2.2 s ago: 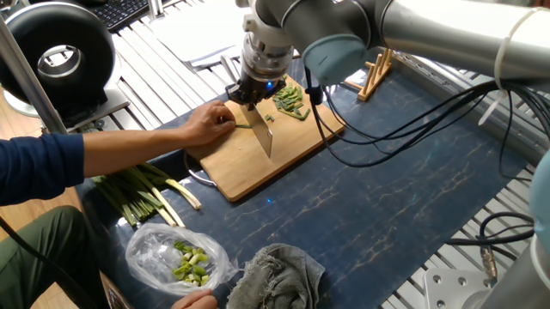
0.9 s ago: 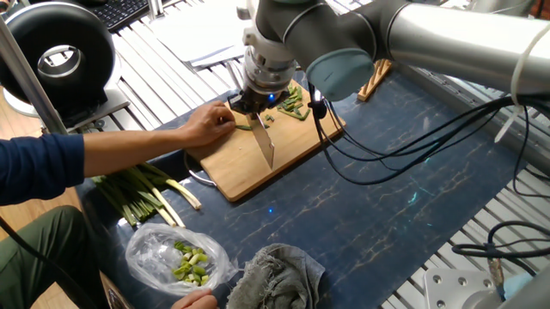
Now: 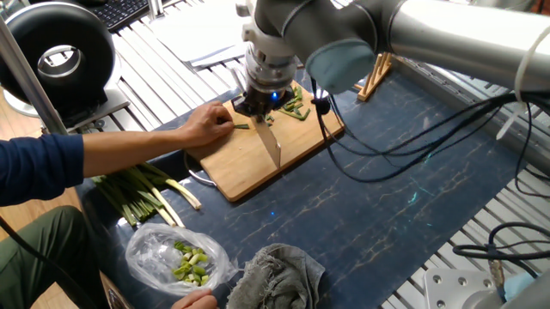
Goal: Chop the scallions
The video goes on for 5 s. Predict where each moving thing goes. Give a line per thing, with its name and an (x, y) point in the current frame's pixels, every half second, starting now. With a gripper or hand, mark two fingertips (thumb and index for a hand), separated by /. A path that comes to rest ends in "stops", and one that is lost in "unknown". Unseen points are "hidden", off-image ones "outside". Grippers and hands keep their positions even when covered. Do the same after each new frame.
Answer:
steel cleaver: (261, 129) (262, 100) (255, 87) (245, 88) (239, 92) (237, 97) (237, 100) (237, 103) (237, 106) (238, 107) (239, 110)
gripper: (259, 118)/(260, 118) (259, 94)/(259, 94) (250, 77)/(251, 77) (241, 76)/(241, 75) (235, 77)/(236, 76) (234, 82)/(234, 82) (233, 85)/(234, 85) (234, 87)/(234, 87) (234, 89)/(235, 89) stops

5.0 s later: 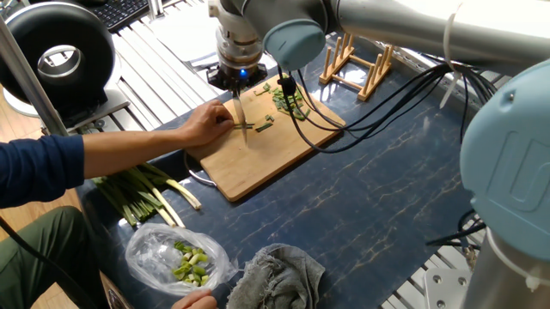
steel cleaver: (239, 110) (240, 114) (242, 118) (243, 120) (244, 123) (245, 126) (249, 123) (254, 116) (254, 99) (254, 77) (264, 64)
human hand on the left: (234, 123)/(232, 118) (234, 123)/(232, 118) (234, 123)/(232, 118) (233, 123)/(232, 118) (233, 123)/(232, 118) (233, 123)/(232, 118) (233, 123)/(232, 118) (235, 124)/(234, 118) (229, 118)/(228, 112) (223, 110)/(220, 104) (194, 141)/(194, 135)
gripper: (236, 93)/(237, 93) (238, 97)/(239, 97) (240, 103)/(241, 103) (243, 107)/(244, 107) (244, 112)/(245, 112) (245, 116)/(245, 116) (246, 113)/(246, 113) (249, 107)/(249, 107) (248, 84)/(249, 84) (248, 67)/(248, 67) (251, 63)/(252, 63)

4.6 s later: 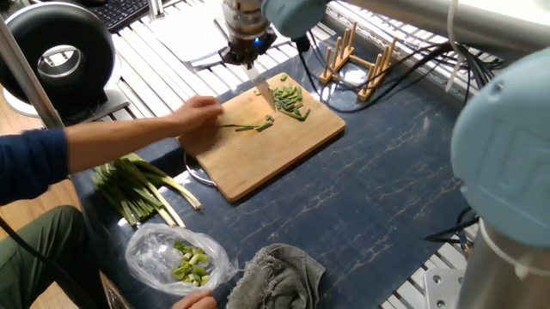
steel cleaver: (254, 77) (267, 61) (279, 44) (294, 28) (317, 20) (333, 26) (346, 37) (347, 44) (348, 49) (346, 56) (343, 61)
human hand on the left: (223, 110)/(220, 104) (186, 149)/(187, 143) (150, 188)/(154, 183) (121, 220)/(128, 215) stops
gripper: (248, 66)/(249, 66) (253, 62)/(254, 61) (266, 43)/(266, 43) (285, 28)/(285, 28) (309, 18)/(309, 17) (330, 24)/(330, 23) (344, 38)/(344, 37) (347, 44)/(347, 43) (345, 48)/(346, 48) (343, 56)/(344, 55) (339, 62)/(342, 57)

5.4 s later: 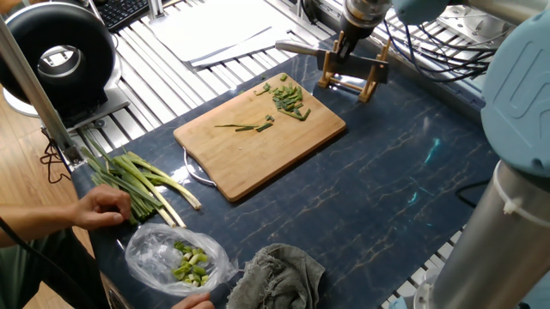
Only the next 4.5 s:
steel cleaver: (341, 64) (339, 68) (336, 72) stops
gripper: (338, 64)/(341, 57) (335, 68)/(338, 62) (331, 74)/(335, 67) (329, 78)/(333, 70) (327, 81)/(333, 71) (334, 80)/(339, 69) (339, 75)/(344, 63) (335, 61)/(335, 60) (306, 62)/(317, 53) (304, 59)/(308, 56)

